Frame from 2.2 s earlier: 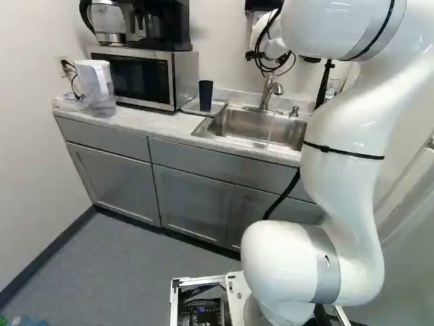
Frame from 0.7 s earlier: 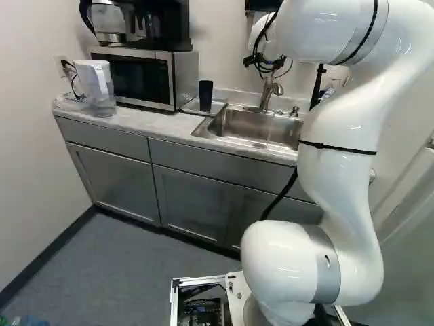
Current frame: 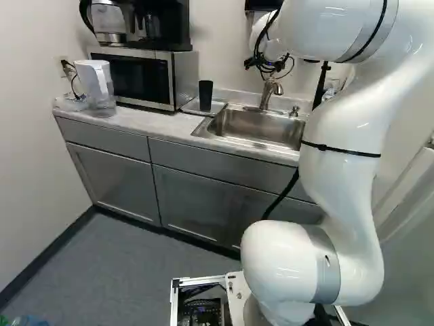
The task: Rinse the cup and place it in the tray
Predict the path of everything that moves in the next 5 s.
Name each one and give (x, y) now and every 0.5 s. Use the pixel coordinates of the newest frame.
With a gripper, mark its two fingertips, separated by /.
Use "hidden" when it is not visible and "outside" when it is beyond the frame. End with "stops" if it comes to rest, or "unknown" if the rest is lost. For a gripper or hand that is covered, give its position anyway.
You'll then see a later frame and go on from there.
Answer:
black two-finger gripper: (247, 69)/(279, 72) (247, 67)/(279, 71) (244, 64)/(277, 68) (241, 62)/(274, 66) (238, 68)/(274, 72) (237, 79)/(275, 80) (238, 90)/(278, 90) (242, 92)/(283, 93) (245, 93)/(286, 94) stops

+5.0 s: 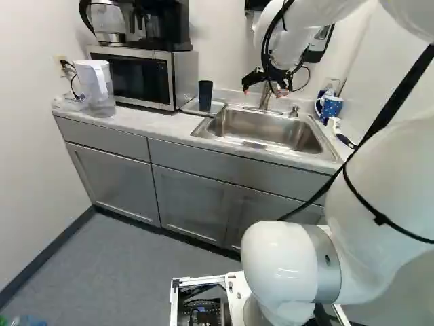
black two-finger gripper: (245, 94)/(287, 94) (245, 93)/(286, 94) (245, 93)/(286, 94) (245, 93)/(286, 94) (245, 93)/(286, 94) (245, 93)/(286, 94) (245, 94)/(286, 94) (243, 96)/(284, 97) (242, 99)/(282, 100) (240, 103)/(278, 104) (234, 110)/(270, 109)

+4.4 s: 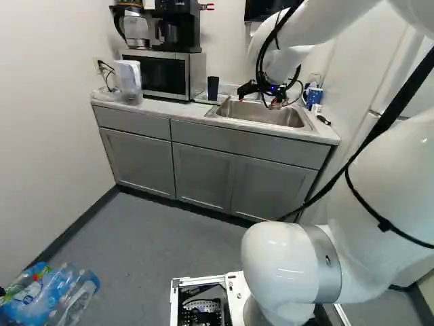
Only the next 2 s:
black two-finger gripper: (241, 101)/(280, 103) (235, 108)/(272, 108) (230, 117)/(256, 101) (227, 130)/(239, 98) (224, 140)/(234, 113)

